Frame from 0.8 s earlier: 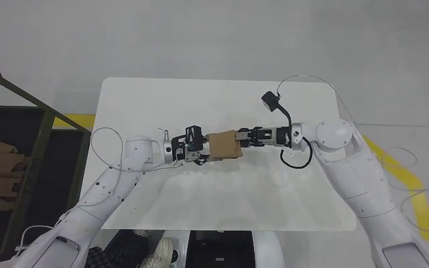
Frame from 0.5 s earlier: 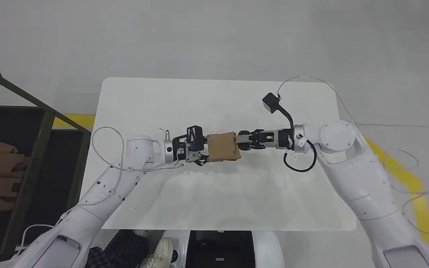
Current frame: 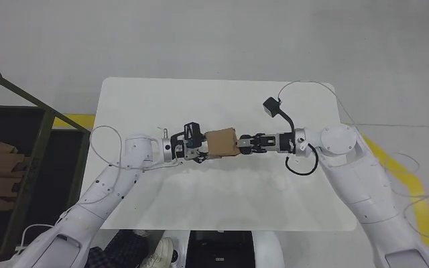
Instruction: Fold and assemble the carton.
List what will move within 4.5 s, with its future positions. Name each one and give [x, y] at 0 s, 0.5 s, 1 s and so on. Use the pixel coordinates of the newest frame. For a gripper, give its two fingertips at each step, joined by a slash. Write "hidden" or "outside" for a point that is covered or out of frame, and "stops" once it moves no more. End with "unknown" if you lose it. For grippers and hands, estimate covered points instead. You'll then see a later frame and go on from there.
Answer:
robot's left gripper: [218, 133]/[221, 157] [216, 132]/[220, 155] [215, 136]/[219, 158] [213, 137]/[217, 161] [208, 129]/[215, 167] [171, 103]/[191, 137] [150, 92]/[171, 119] [134, 83]/[157, 105] [131, 81]/[155, 103] unknown
robot's right gripper: [236, 143]/[238, 144] [230, 149]/[232, 150] [237, 139]/[240, 141] [241, 142]/[243, 143] [243, 136]/[245, 137] [252, 114]/[254, 114] [282, 87]/[299, 86] [300, 76]/[330, 74] [300, 76]/[333, 74] unknown

